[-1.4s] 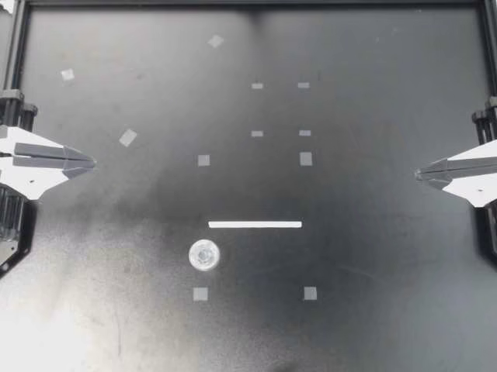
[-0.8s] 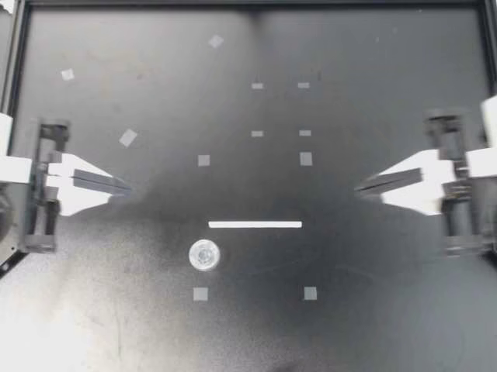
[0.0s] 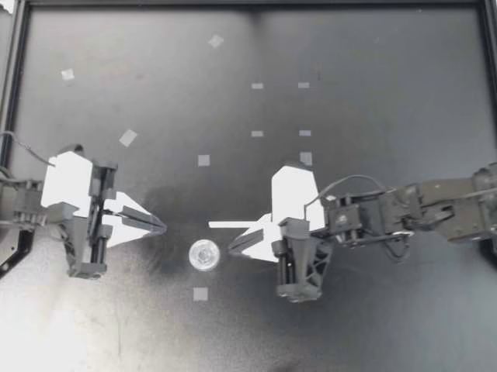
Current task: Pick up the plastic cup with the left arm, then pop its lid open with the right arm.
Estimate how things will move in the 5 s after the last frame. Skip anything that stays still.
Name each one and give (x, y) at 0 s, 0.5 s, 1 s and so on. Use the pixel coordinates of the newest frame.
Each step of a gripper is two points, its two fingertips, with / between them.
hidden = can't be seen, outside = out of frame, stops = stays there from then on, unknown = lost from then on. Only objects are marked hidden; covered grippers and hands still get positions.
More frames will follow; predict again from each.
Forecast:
clear plastic cup: (204, 255) (204, 255) (204, 255) (204, 255) (205, 255) (207, 257) (209, 259) (210, 258) (208, 243) (206, 222) (209, 220)
clear round plastic lid: (204, 255) (204, 255) (204, 255) (204, 255) (205, 255) (208, 257) (213, 258) (217, 257) (215, 241) (211, 218) (213, 208)
robot's left gripper: (156, 224)/(156, 230) (172, 228)/(170, 252) (179, 233)/(175, 270) (187, 236)/(183, 276) (193, 237)/(189, 276) (199, 239)/(196, 278) (202, 239)/(199, 278) (205, 244)/(202, 277) (201, 249)/(200, 268) (199, 200)/(198, 221) (212, 198)/(212, 221)
robot's right gripper: (240, 244)/(240, 244) (225, 253)/(225, 253) (219, 258)/(219, 258) (215, 256)/(215, 256) (220, 250)/(220, 250) (223, 250)/(223, 250) (226, 251)/(226, 251) (225, 250)/(225, 250) (240, 245)/(241, 245) (266, 229)/(272, 210) (265, 211)/(245, 214)

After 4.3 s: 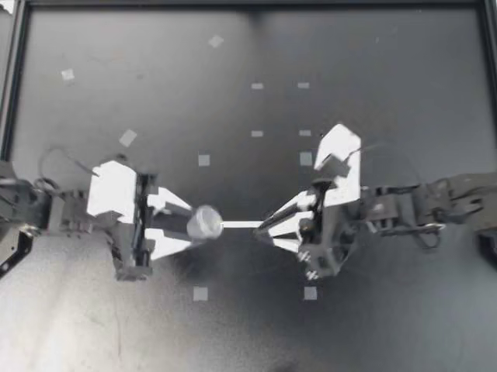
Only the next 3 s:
clear plastic cup: (204, 223) (208, 221) (211, 219) (214, 217) (207, 212) (195, 204) (191, 203)
clear round plastic lid: (210, 222) (212, 212) (215, 202) (217, 192) (230, 192) (232, 198) (232, 198)
robot's left gripper: (198, 222)/(197, 242) (207, 195)/(206, 218) (213, 201)/(212, 223) (214, 215)/(212, 237) (206, 211)/(204, 233) (188, 201)/(186, 223) (188, 200)/(186, 222)
robot's right gripper: (261, 236)/(266, 222) (279, 204)/(258, 208) (259, 208)/(240, 212) (302, 186)/(259, 178) (317, 230)/(301, 161) (308, 254)/(293, 189) (311, 252)/(296, 185)

